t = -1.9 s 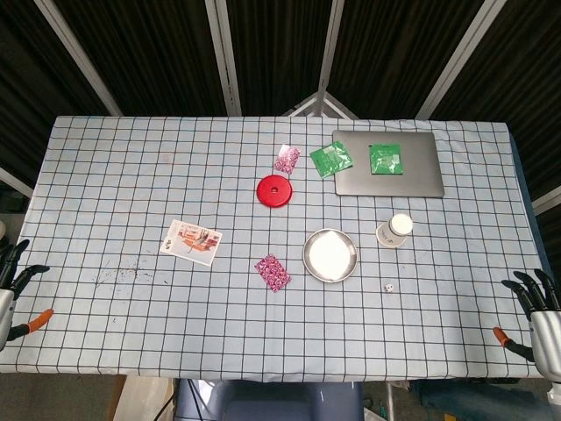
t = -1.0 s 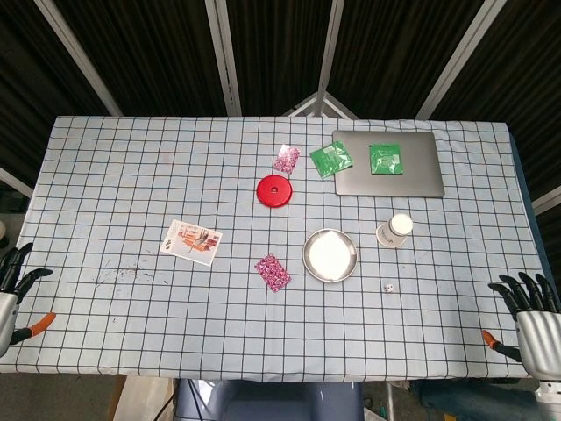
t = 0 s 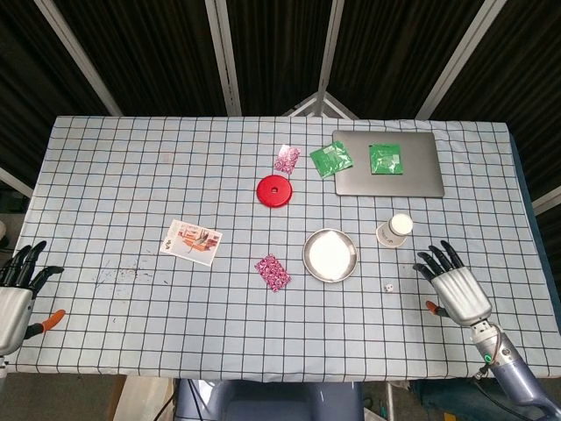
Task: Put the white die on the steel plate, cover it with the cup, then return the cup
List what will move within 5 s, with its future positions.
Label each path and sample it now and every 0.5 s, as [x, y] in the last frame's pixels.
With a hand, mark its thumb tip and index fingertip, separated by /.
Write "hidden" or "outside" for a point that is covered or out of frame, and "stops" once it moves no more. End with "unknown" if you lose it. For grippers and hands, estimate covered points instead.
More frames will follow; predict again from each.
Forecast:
white die: [389, 288] [389, 288] [389, 288] [389, 288] [389, 288] [389, 288] [389, 288] [389, 288] [386, 288] [381, 285] [357, 276]
left robot hand: [64, 311]/[62, 270] [66, 310]/[65, 269] [68, 309]/[68, 268] stops
right robot hand: [427, 303]/[414, 267] [412, 299]/[398, 268] [401, 298]/[386, 271] [397, 299]/[385, 275] [393, 298]/[383, 279] [390, 295]/[383, 281] [391, 293]/[387, 282] [390, 292]/[387, 283] [389, 292]/[386, 283] [384, 289]/[380, 280] [361, 280]/[356, 271]

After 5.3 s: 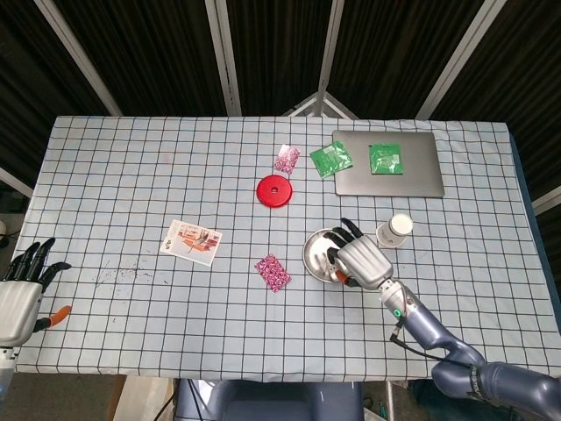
white die: [332, 268] [325, 261] [330, 257] [337, 254] stops
right robot hand: [337, 272]/[332, 263] [328, 265]/[323, 256] [334, 261]/[328, 252] [342, 261]/[333, 245] [351, 258]/[334, 221] [378, 236]/[367, 196] [391, 242]/[381, 206] [400, 242]/[392, 211] [404, 242]/[397, 214] stops

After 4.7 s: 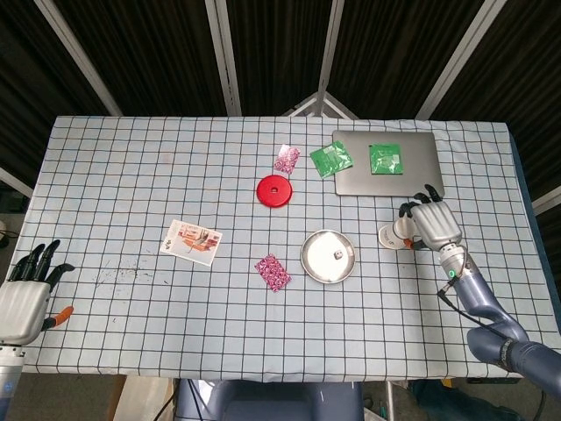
white paper cup: [397, 233] [385, 236] [360, 243] [348, 246] [339, 250] [333, 253] [333, 252] [328, 250] [319, 243] [330, 244] [327, 258]
right robot hand: [405, 240]/[401, 216] [395, 244]/[388, 218] [370, 251]/[362, 223] [358, 253]/[350, 227] [349, 258]/[341, 232] [343, 261]/[335, 234] [342, 259]/[334, 233] [333, 257]/[326, 232] [326, 251]/[319, 225] [337, 253]/[330, 227] [333, 267]/[326, 241]

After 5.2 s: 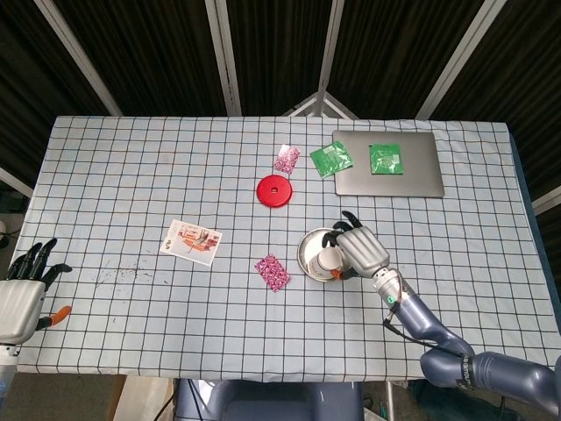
white paper cup: [325, 263] [315, 261] [321, 252] [335, 246] [328, 264] [309, 266] [309, 259] [318, 253] [322, 262] [319, 276] [307, 277]
round steel plate: [324, 254] [321, 260] [325, 257] [333, 252] [331, 261] [319, 270] [318, 270] [318, 266] [318, 267] [318, 272] [316, 277]
right robot hand: [331, 272]/[324, 246] [321, 269]/[313, 243] [328, 260]/[321, 234] [342, 254]/[336, 228] [335, 276]/[327, 249] [317, 275]/[308, 249] [317, 267]/[311, 241] [325, 262]/[320, 236] [330, 272]/[323, 246] [328, 287]/[318, 261] [317, 286]/[306, 260]

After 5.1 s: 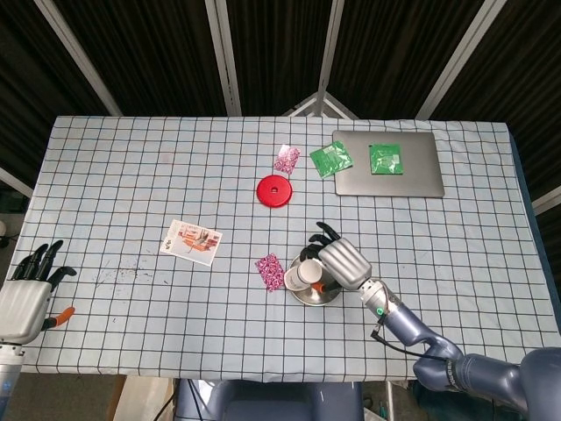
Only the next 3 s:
white paper cup: [302, 275] [334, 246] [378, 227] [397, 228] [395, 232] stops
right robot hand: [313, 284]/[302, 259] [343, 257]/[335, 231] [384, 238]/[380, 212] [401, 237]/[398, 212] [400, 245]/[394, 206] [410, 254]/[403, 201] [455, 297]/[458, 238]

